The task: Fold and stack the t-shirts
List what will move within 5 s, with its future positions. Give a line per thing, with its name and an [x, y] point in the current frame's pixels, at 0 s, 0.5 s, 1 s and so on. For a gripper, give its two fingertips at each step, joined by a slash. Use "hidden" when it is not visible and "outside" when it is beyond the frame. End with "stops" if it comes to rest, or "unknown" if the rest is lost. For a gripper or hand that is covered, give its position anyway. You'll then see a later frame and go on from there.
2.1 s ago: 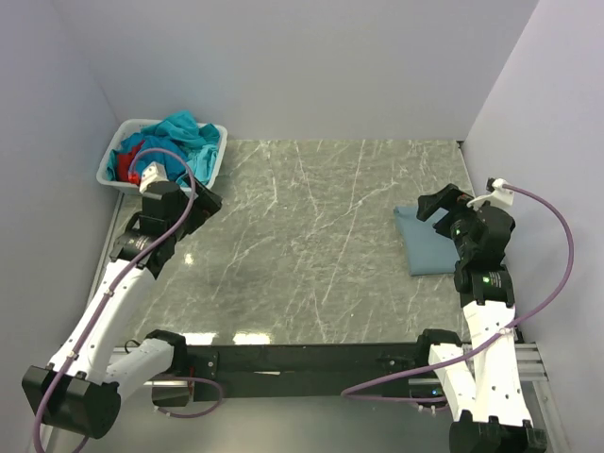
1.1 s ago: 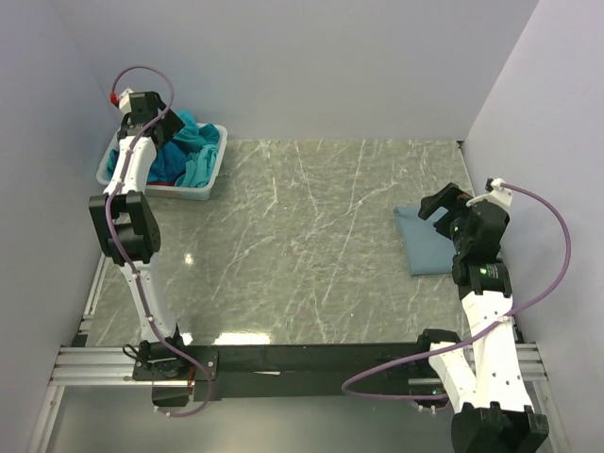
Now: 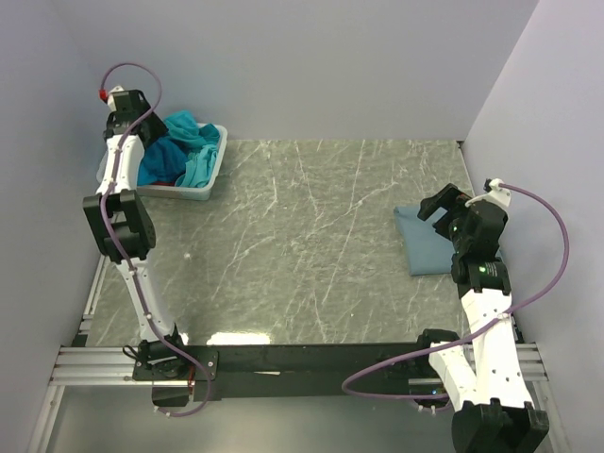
teal blue t-shirt: [158, 159] [157, 159] [155, 151] [152, 114] [193, 91] [284, 155] [322, 221] [319, 234] stops
robot's left gripper: [148, 143]/[163, 131] [156, 149]/[156, 148] [151, 134]/[151, 134] [133, 63]/[133, 63] [179, 19]/[179, 19] [277, 67]/[277, 67] [325, 186]/[325, 186] [271, 203]/[300, 195] [260, 240]/[286, 233] [291, 232]/[299, 230] [293, 222]/[293, 222]
robot's right gripper: [424, 200]/[452, 217] [425, 201]/[452, 218] [426, 202]/[453, 219] [427, 201]/[454, 218] [428, 199]/[456, 216] [431, 200]/[459, 216] [424, 203]/[451, 218] [392, 217]/[420, 226] [357, 244]/[384, 251] [339, 246]/[357, 252] [341, 245]/[341, 245]

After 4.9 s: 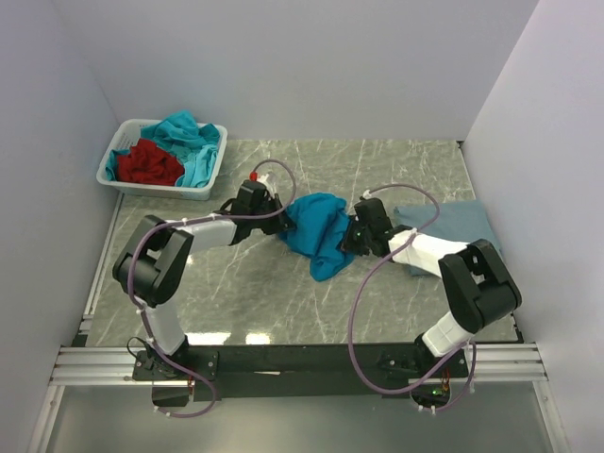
teal blue t-shirt: [319, 233] [322, 206] [313, 222] [297, 248] [297, 248] [297, 248] [297, 248] [294, 236] [286, 218] [294, 230] [300, 270]
robot's left gripper: [295, 226]/[295, 226] [269, 186]/[269, 186] [242, 195]/[242, 195] [220, 212]/[248, 196] [221, 252]/[248, 237] [229, 269]/[251, 257] [246, 254]/[246, 254] [230, 222]/[230, 222] [171, 189]/[171, 189] [148, 192]/[148, 192] [192, 217]/[218, 197]
robot's right gripper: [338, 247]/[338, 247] [363, 212]/[363, 212] [371, 223]/[371, 223] [368, 238]/[393, 241] [367, 267]/[393, 270] [345, 277]/[368, 280] [340, 283]/[346, 284] [361, 233]/[361, 233] [422, 191]/[422, 191] [446, 196]/[446, 196] [389, 215]/[413, 221]

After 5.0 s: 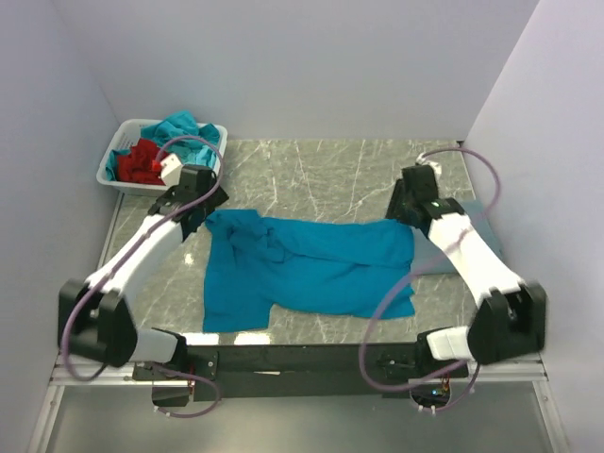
teal blue t-shirt: [300, 270] [300, 271] [300, 271] [296, 251] [296, 236] stops
robot's left gripper: [191, 214]/[217, 194] [208, 232]/[232, 213] [235, 263]/[261, 250] [240, 235]/[264, 222] [242, 218]/[267, 206] [216, 225]/[242, 208] [197, 293]/[219, 269] [204, 286]/[216, 275] [209, 276]/[209, 276] [193, 267]/[193, 267] [200, 255]/[200, 255]
robot's right gripper: [391, 212]/[412, 218] [378, 223]/[406, 230] [352, 268]/[379, 273] [339, 241]/[364, 245] [338, 216]/[363, 221] [364, 210]/[393, 219] [391, 228]/[420, 243] [392, 230]/[421, 245] [393, 231]/[421, 247] [387, 259]/[415, 275] [386, 283]/[407, 297]

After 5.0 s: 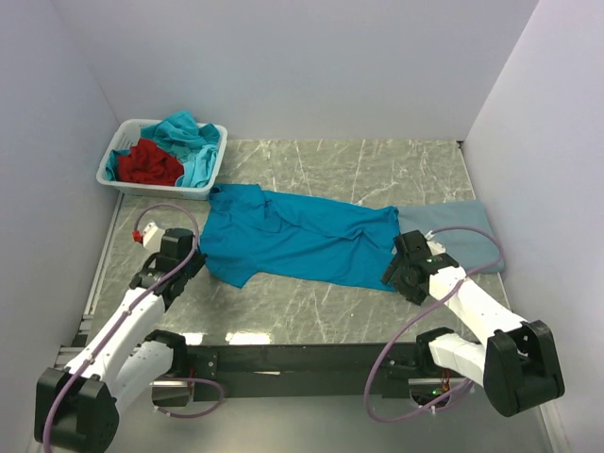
teal blue t-shirt: [293, 238] [293, 238] [293, 238] [293, 237] [293, 231] [289, 204] [300, 199] [246, 207] [259, 262] [296, 279] [297, 267]
robot's left gripper: [200, 255]/[200, 255] [201, 257]/[201, 257] [200, 259]/[200, 259] [215, 258]/[215, 258] [221, 246]/[221, 246] [197, 174]/[197, 174] [149, 113]/[149, 113] [40, 99]/[40, 99] [94, 99]/[94, 98] [234, 168]/[234, 168] [245, 162]/[245, 162]
robot's right gripper: [386, 283]/[407, 297] [387, 286]/[402, 296] [388, 287]/[389, 287] [385, 268]/[385, 268] [386, 255]/[386, 255] [407, 198]/[407, 198] [452, 170]/[452, 170] [497, 191]/[497, 191] [485, 192]/[485, 192] [415, 203]/[415, 203] [406, 193]/[406, 193]

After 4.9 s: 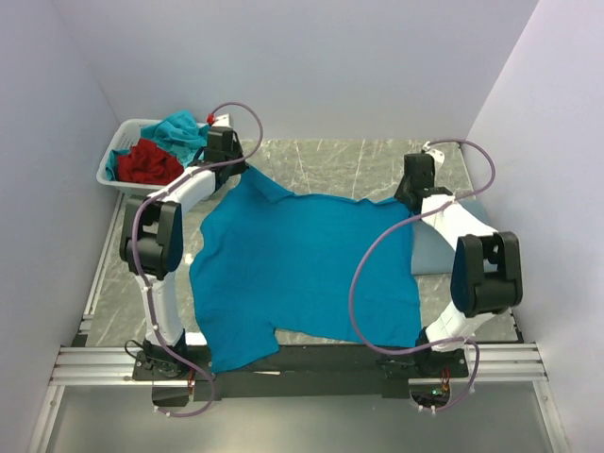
teal blue t-shirt: [297, 267] [297, 267] [297, 272] [297, 279] [297, 285] stops
robot's left gripper: [245, 164]/[245, 164] [242, 169]/[242, 169] [230, 185]/[230, 185] [222, 211]/[222, 211] [216, 232]/[216, 232] [215, 246]/[215, 246] [219, 248]/[219, 248] [232, 224]/[232, 224] [235, 228]/[235, 228] stops
robot's right gripper: [406, 195]/[406, 195] [408, 196]/[408, 196] [412, 200]/[412, 200] [414, 206]/[414, 206] [416, 228]/[416, 228] [414, 253]/[414, 253] [381, 241]/[408, 247] [272, 262]/[292, 255] [246, 269]/[259, 264] [251, 262]/[257, 260] [258, 261]/[258, 261]

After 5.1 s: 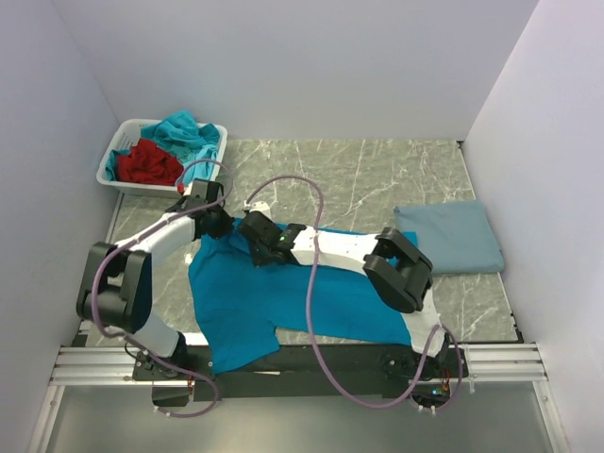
teal blue t-shirt: [297, 286] [297, 286] [297, 286] [297, 286] [297, 286] [296, 283] [293, 275] [293, 265] stops
robot's left gripper: [233, 228]/[233, 228] [224, 251]/[224, 251] [219, 270]/[219, 270] [205, 295]/[227, 272] [219, 247]/[242, 226] [227, 235]/[250, 217] [220, 223]/[242, 204] [217, 218]/[240, 200] [220, 210]/[244, 192] [228, 228]/[255, 210] [226, 321]/[256, 305]
robot's right gripper: [258, 258]/[258, 258] [263, 264]/[263, 264] [268, 273]/[268, 273] [265, 287]/[289, 275] [316, 245]/[343, 245] [343, 240]/[368, 246] [336, 226]/[361, 231] [337, 219]/[362, 223] [341, 214]/[367, 216] [360, 220]/[388, 227] [371, 225]/[399, 236]

